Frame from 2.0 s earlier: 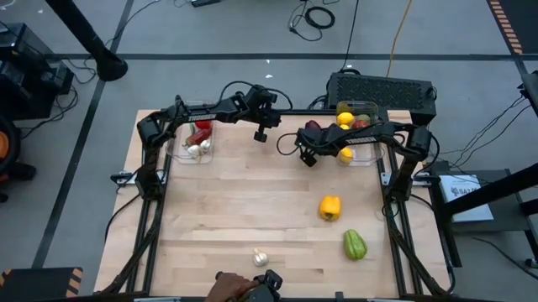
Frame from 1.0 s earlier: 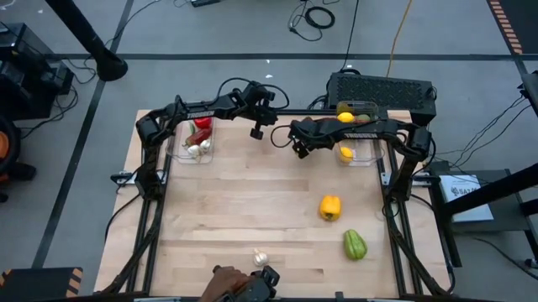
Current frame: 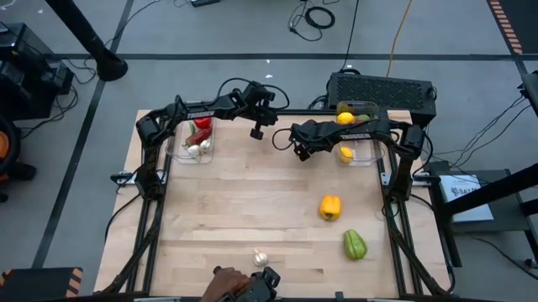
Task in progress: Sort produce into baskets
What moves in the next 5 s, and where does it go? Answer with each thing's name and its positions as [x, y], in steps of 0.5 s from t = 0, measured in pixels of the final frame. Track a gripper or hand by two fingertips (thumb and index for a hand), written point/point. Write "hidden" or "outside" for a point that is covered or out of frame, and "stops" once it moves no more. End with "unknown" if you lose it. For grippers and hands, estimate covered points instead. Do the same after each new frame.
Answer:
human hand: [239, 290]/[254, 279] [240, 292]/[255, 281] [240, 292]/[256, 281] [240, 292]/[255, 281] [239, 291]/[254, 280] [238, 290]/[253, 279] [235, 292]/[249, 282] [233, 295]/[247, 284] [240, 296]/[253, 285] [252, 299]/[265, 288] [255, 299]/[267, 286]
robot's left gripper: [277, 119]/[277, 119] [277, 121]/[277, 121] [277, 121]/[277, 121] [277, 120]/[277, 120] [277, 120]/[277, 120] [277, 120]/[277, 121] [272, 126]/[272, 126] [268, 128]/[268, 128] [274, 124]/[274, 124] [286, 120]/[285, 125] [287, 120]/[286, 125]
robot's right gripper: [313, 142]/[319, 138] [313, 139]/[317, 136] [313, 137]/[313, 137] [313, 141]/[313, 140] [313, 143]/[314, 142] [311, 144]/[314, 139] [312, 146]/[314, 139] [307, 150]/[308, 143] [309, 145]/[312, 133] stops

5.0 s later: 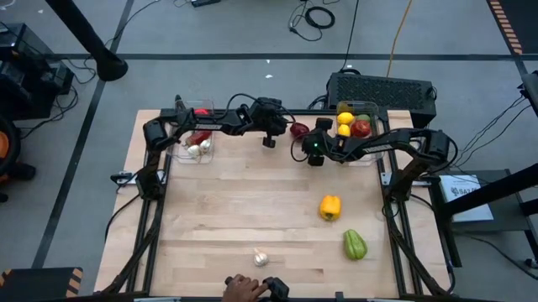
human hand: [255, 299]/[267, 286] [260, 300]/[272, 290] [264, 300]/[276, 295] [264, 300]/[276, 295] [264, 300]/[276, 295] [263, 300]/[275, 295] [258, 300]/[270, 294] [254, 297]/[267, 283] [257, 292]/[272, 279] [257, 293]/[272, 280] [255, 296]/[269, 284]
robot's right gripper: [309, 139]/[311, 132] [311, 138]/[312, 132] [310, 137]/[311, 133] [309, 137]/[310, 133] [309, 136]/[309, 135] [309, 135]/[309, 135] [311, 134]/[311, 134] [312, 138]/[313, 137] [303, 142]/[304, 139] [305, 135]/[306, 133] [304, 120]/[304, 119]

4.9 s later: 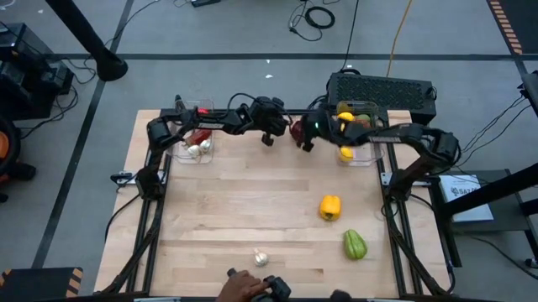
dark red apple: [298, 131] [303, 135] [309, 139] [314, 143] [313, 144] [311, 152] [309, 157] stops
robot's left gripper: [289, 121]/[288, 123] [263, 122]/[263, 123] [257, 131]/[256, 133] [258, 132]/[258, 134] [264, 131]/[263, 132] [269, 136]/[268, 138] [280, 149]/[279, 150] [289, 151]/[288, 153] [295, 154]/[294, 155] [297, 150]/[297, 151] [298, 150]/[298, 152]
robot's right gripper: [303, 122]/[303, 122] [297, 116]/[297, 116] [298, 127]/[298, 127] [298, 141]/[298, 141] [312, 126]/[312, 126] [313, 147]/[313, 147] [314, 156]/[314, 156] [315, 171]/[316, 170] [311, 172]/[317, 170] [312, 167]/[319, 165] [309, 168]/[316, 166]

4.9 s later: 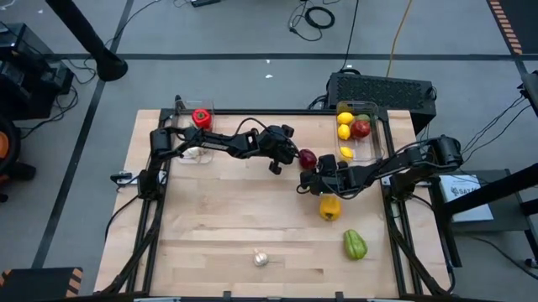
robot's left gripper: [298, 150]/[297, 152] [298, 150]/[298, 152] [299, 150]/[298, 151] [299, 150]/[298, 151] [298, 150]/[297, 152] [290, 146]/[289, 147] [279, 146]/[278, 147] [286, 153]/[285, 154] [293, 157]/[293, 158] [299, 161]/[298, 162] [298, 162]/[297, 164]

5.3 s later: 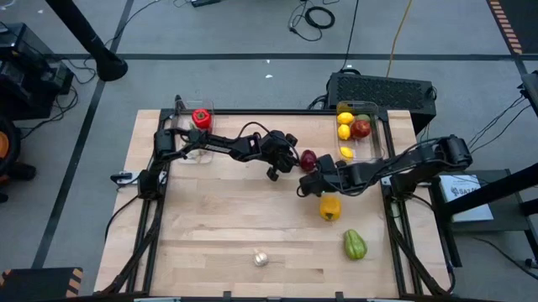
robot's right gripper: [308, 173]/[314, 171] [307, 171]/[314, 169] [307, 170]/[315, 167] [310, 168]/[317, 166] [305, 173]/[311, 171] [309, 170]/[313, 168] [310, 168]/[314, 166] [312, 164]/[316, 162] [314, 161]/[316, 160] [315, 161]/[315, 161] [312, 167]/[312, 167]

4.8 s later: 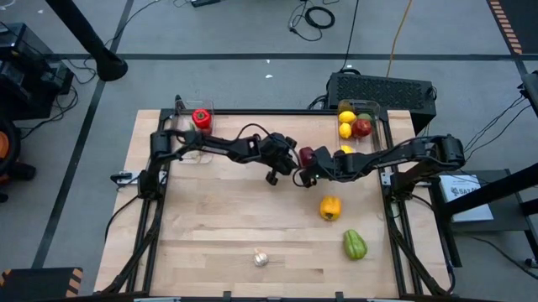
dark red apple: [307, 157] [306, 168] hidden hidden hidden hidden [368, 149] [369, 149] hidden hidden [364, 148]
robot's left gripper: [298, 165]/[297, 167] [296, 164]/[295, 166] [293, 161]/[292, 163] [291, 160]/[291, 161] [291, 160]/[290, 162] [290, 161]/[290, 162] [291, 161]/[290, 163] [291, 162]/[290, 163] [289, 164]/[289, 166] [281, 178]/[281, 179] [255, 210]/[254, 212]
robot's right gripper: [313, 166]/[313, 166] [312, 173]/[312, 173] [320, 168]/[320, 168] [343, 145]/[343, 145] [355, 134]/[355, 134] [366, 145]/[366, 145] [372, 151]/[372, 151] [374, 147]/[375, 147] [370, 142]/[375, 139] [339, 154]/[343, 150] [311, 210]/[312, 204]

